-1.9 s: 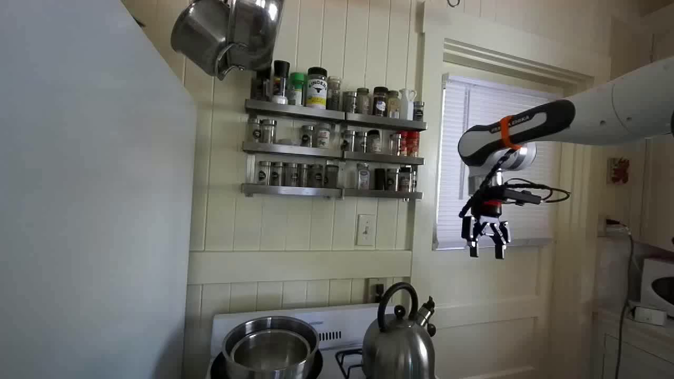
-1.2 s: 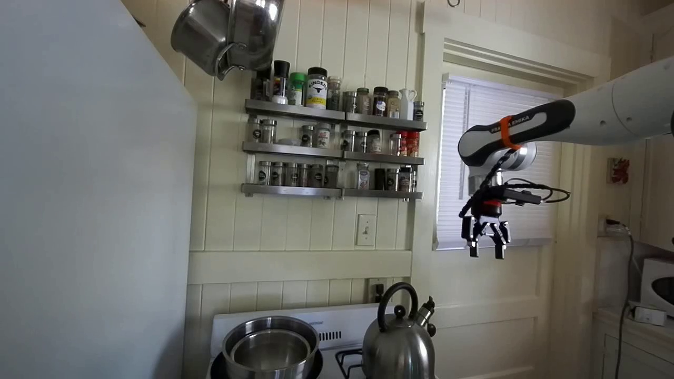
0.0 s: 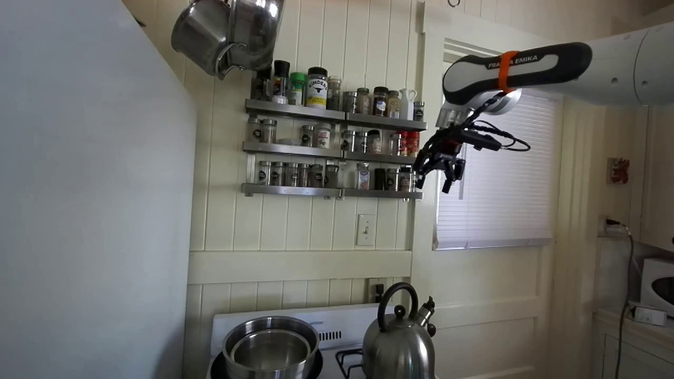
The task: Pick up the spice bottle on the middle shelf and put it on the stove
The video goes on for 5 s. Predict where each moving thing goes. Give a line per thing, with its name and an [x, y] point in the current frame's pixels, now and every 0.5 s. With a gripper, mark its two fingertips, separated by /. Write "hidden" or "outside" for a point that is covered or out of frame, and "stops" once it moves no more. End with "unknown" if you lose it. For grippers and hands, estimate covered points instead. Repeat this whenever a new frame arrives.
gripper: [444, 192]/[420, 189] [429, 164]/[405, 160] [413, 149]/[389, 147] [408, 146]/[385, 145] [400, 138]/[377, 136] [393, 139]/[371, 138] [390, 141]/[368, 140] [387, 143]/[365, 141] [383, 145]/[365, 143] stops

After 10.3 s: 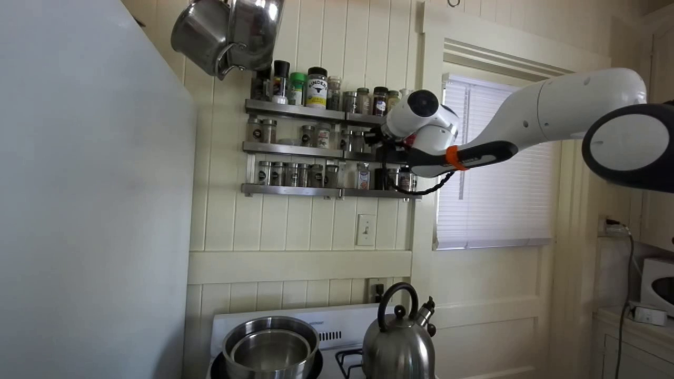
gripper: [380, 144]/[370, 144] [383, 144]/[371, 144] [390, 150]/[366, 150] [394, 144]/[370, 144] [398, 140]/[374, 139] [395, 138]/[371, 137] [390, 140]/[369, 139] [385, 142]/[366, 140] [386, 142]/[368, 141] [389, 145]/[370, 144] [386, 149]/[370, 149]

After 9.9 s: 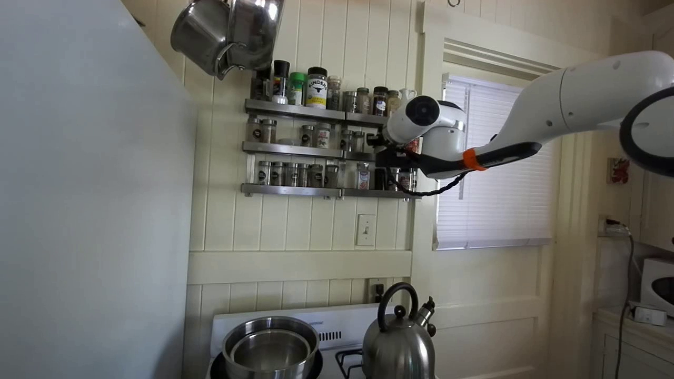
clear spice bottle with pinkish contents: [375, 142] [375, 142] [375, 145] [364, 153] [349, 160] [350, 160] [351, 160] [339, 209] [346, 256] [351, 262] [351, 301]
gripper: [386, 145]/[374, 145] [387, 142]/[375, 142] [388, 148]/[375, 148] [373, 152]/[360, 151] [350, 162]/[338, 159] [348, 166]/[339, 159] [350, 166]/[341, 158] [338, 217]/[327, 211] [348, 261]/[337, 259] [352, 263]/[342, 262] [352, 263]/[342, 262]

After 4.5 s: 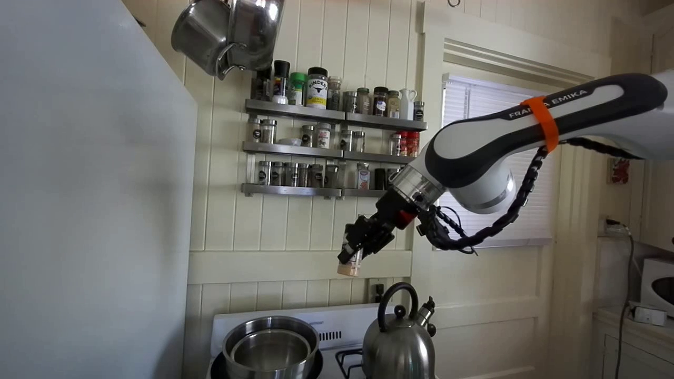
clear spice bottle with pinkish contents: [351, 259] [351, 298] [352, 337] [353, 374] hidden hidden hidden hidden hidden hidden hidden
gripper: [351, 263]/[342, 262] [352, 263]/[342, 261] [349, 304]/[337, 307] [363, 375]/outside [363, 378]/outside outside outside outside outside outside outside

